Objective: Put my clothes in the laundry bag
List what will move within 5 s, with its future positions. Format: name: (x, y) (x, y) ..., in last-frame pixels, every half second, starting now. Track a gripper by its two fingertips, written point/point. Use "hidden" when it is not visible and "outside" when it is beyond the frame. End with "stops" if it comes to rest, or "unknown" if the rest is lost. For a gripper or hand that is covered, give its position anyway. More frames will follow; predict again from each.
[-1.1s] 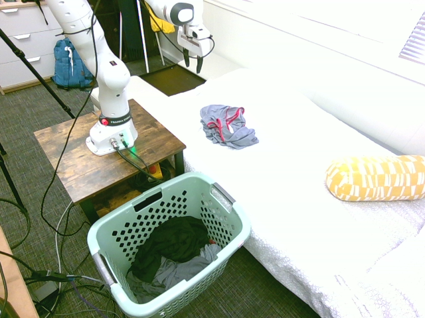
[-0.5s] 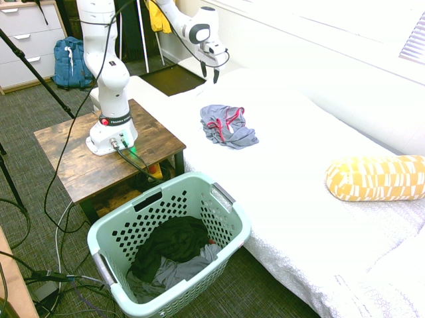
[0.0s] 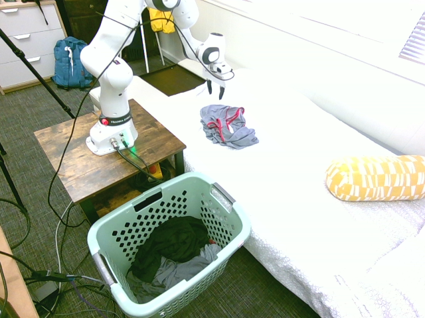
grey tank top with red trim: (228, 127) (228, 127) (228, 127) (228, 127) (228, 127) (228, 128) (229, 127) (238, 108) (234, 95) (212, 123) (202, 172)
robot gripper with black fingers: (211, 93)/(220, 99) (216, 112)/(226, 118) (216, 117)/(226, 123) (217, 118)/(225, 122) (220, 119)/(224, 122) (222, 121)/(225, 122) (229, 105)/(232, 107) (246, 61)/(249, 63) (242, 29)/(247, 31) (219, 44)/(222, 47) (213, 85)/(216, 88)

